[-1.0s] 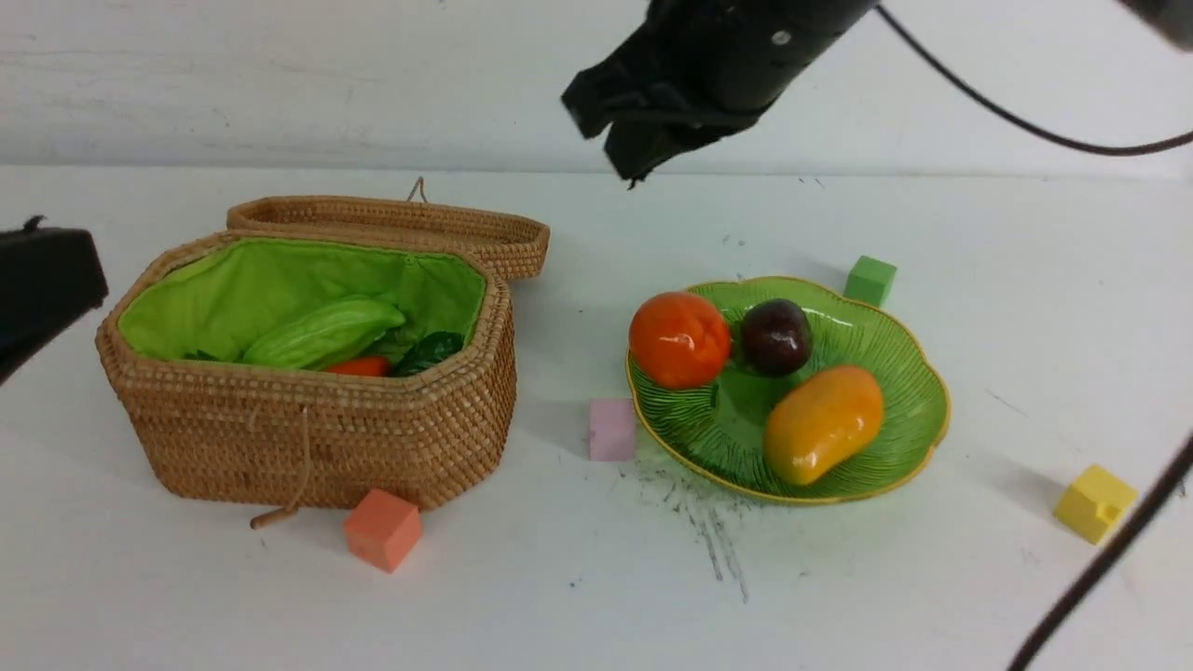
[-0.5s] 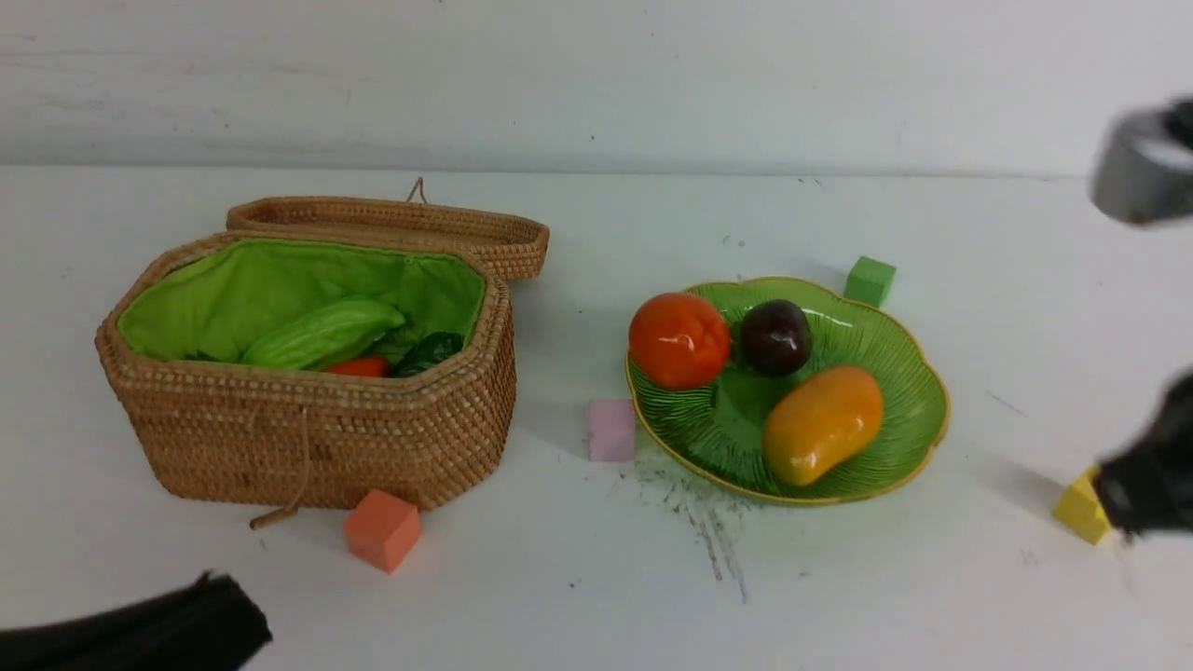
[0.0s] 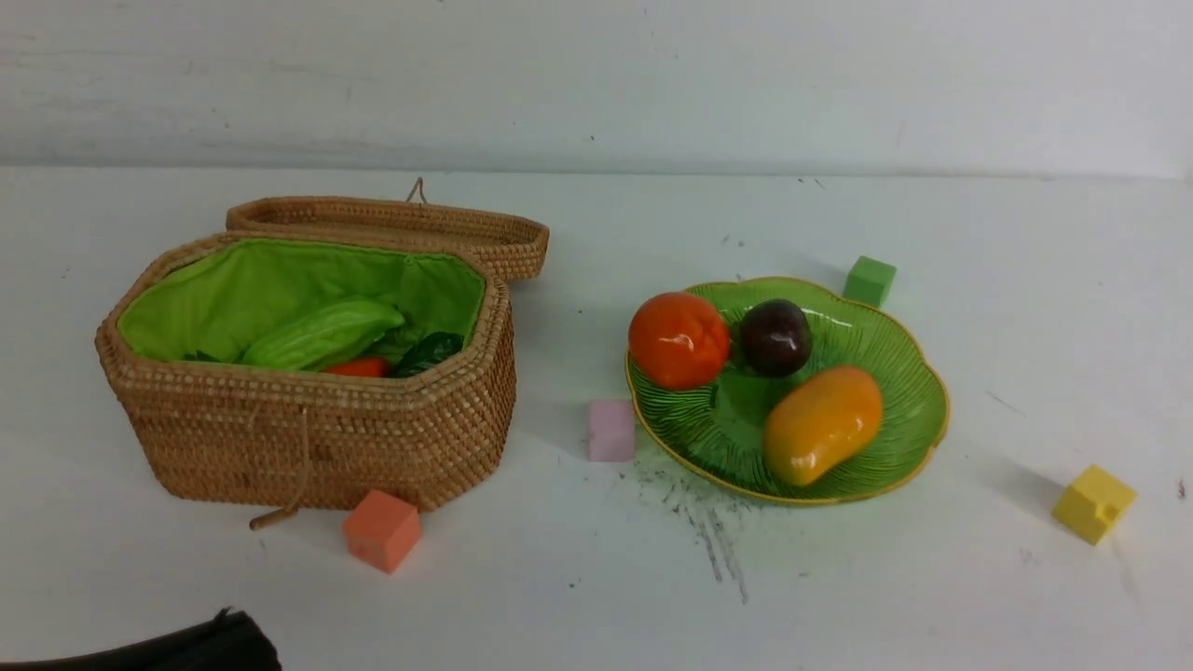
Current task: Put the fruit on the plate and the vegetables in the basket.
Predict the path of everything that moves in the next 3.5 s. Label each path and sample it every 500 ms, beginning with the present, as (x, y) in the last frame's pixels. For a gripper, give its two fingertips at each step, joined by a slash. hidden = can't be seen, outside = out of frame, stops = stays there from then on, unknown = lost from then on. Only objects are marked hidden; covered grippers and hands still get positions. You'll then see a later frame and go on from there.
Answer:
robot's left gripper: (256, 649)/(257, 649) (256, 649)/(256, 649) (256, 650)/(257, 650) (258, 649)/(259, 651) (257, 648)/(260, 652) (109, 597)/(110, 598) outside outside

